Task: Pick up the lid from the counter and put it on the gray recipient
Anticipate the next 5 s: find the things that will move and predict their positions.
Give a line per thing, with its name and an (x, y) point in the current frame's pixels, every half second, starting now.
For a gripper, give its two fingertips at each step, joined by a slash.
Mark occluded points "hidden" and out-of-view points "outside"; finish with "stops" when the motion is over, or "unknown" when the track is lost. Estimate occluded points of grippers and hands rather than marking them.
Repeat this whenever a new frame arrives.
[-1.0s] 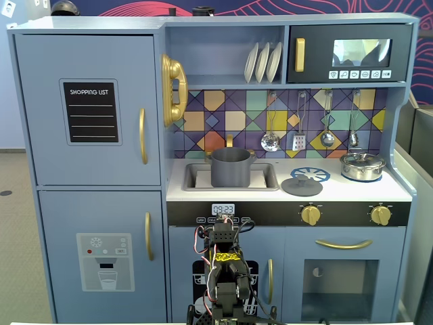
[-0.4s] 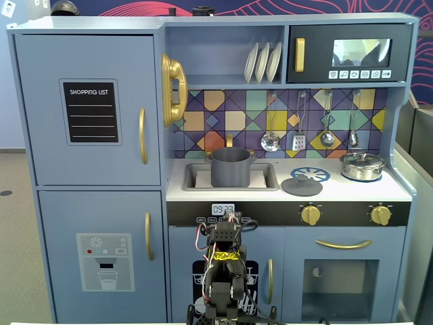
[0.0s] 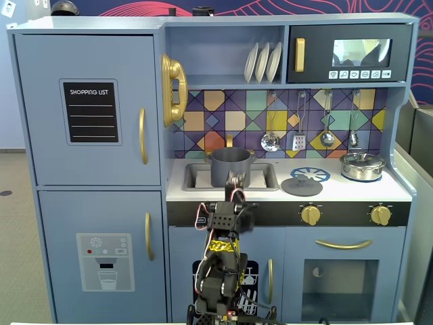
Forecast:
gray lid: (302, 186) (302, 186) (302, 186) (302, 186) (303, 186) (309, 187) (306, 173) (262, 145) (237, 144) (231, 149) (231, 153)
black robot gripper: (234, 200)/(240, 202) (262, 175)/(284, 177) (284, 174)/(304, 177) (296, 176)/(314, 179) (301, 178)/(315, 181) (306, 179)/(313, 179) (302, 166)/(309, 167) (259, 138)/(266, 139) (233, 137)/(240, 137) (228, 143)/(235, 143) (227, 147)/(235, 147)

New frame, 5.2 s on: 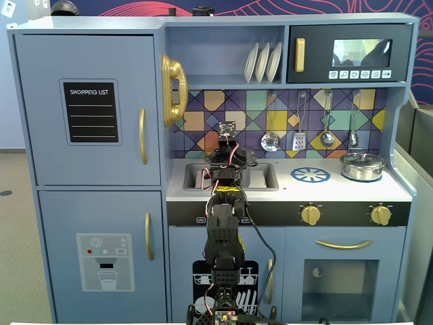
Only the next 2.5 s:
black robot gripper: (227, 148)/(235, 148) (221, 146)/(239, 147) (218, 147)/(236, 147) (224, 187)/(234, 187) (227, 225)/(232, 225) (226, 234)/(230, 234)

